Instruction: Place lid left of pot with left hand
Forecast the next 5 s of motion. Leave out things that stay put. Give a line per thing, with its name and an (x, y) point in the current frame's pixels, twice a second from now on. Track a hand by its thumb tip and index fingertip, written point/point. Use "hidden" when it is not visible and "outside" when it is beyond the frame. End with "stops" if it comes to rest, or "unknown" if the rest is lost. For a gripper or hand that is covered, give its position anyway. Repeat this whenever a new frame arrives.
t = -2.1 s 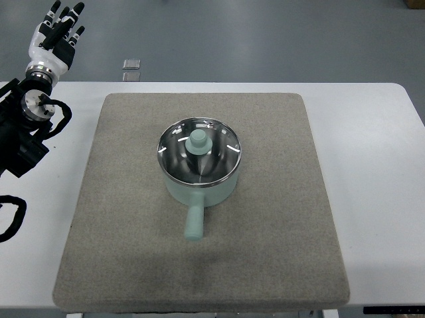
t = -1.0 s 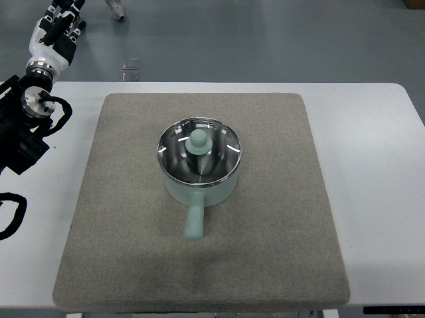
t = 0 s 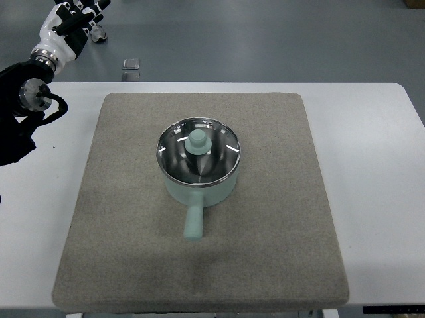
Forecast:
white and black robot hand: (108, 1)/(83, 0) (158, 40)/(151, 14) (176, 115)/(213, 59) (170, 143)/(229, 108) (169, 147)/(230, 130) (165, 149)/(227, 138) (166, 151)/(227, 141) (170, 149)/(226, 138) (174, 148)/(227, 139) (179, 145)/(234, 134) (181, 143)/(228, 135)

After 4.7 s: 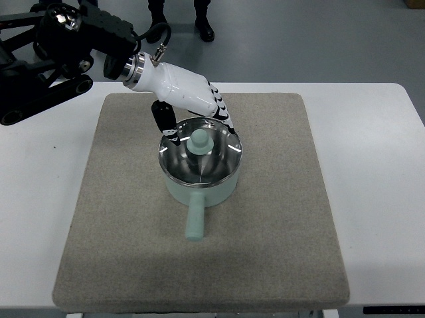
glass lid with mint green knob: (201, 150) (201, 150) (201, 150) (200, 150) (199, 151) (202, 149) (204, 144) (198, 135) (160, 123) (122, 112) (110, 118)
white and black robot hand: (179, 144)/(234, 133) (183, 142)/(224, 137) (185, 144)/(222, 139) (187, 143)/(214, 141) (189, 143)/(210, 142) (193, 141)/(214, 139) (197, 135)/(218, 134) (190, 126)/(211, 123) (151, 114)/(171, 109) (112, 103)/(131, 94) (100, 111)/(118, 101)

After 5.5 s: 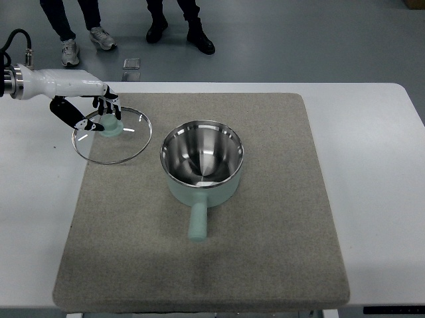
glass lid with mint green knob: (112, 134) (116, 140) (121, 145) (124, 146) stops
white and black robot hand: (103, 129)/(119, 119) (108, 134)/(123, 124) (113, 140)/(127, 130) (115, 142)/(129, 131) (114, 141)/(132, 126) (113, 121)/(130, 95) (114, 65)/(114, 23) (103, 27)/(77, 0) (85, 15)/(60, 0) (89, 19)/(64, 7) (105, 25)/(80, 16)

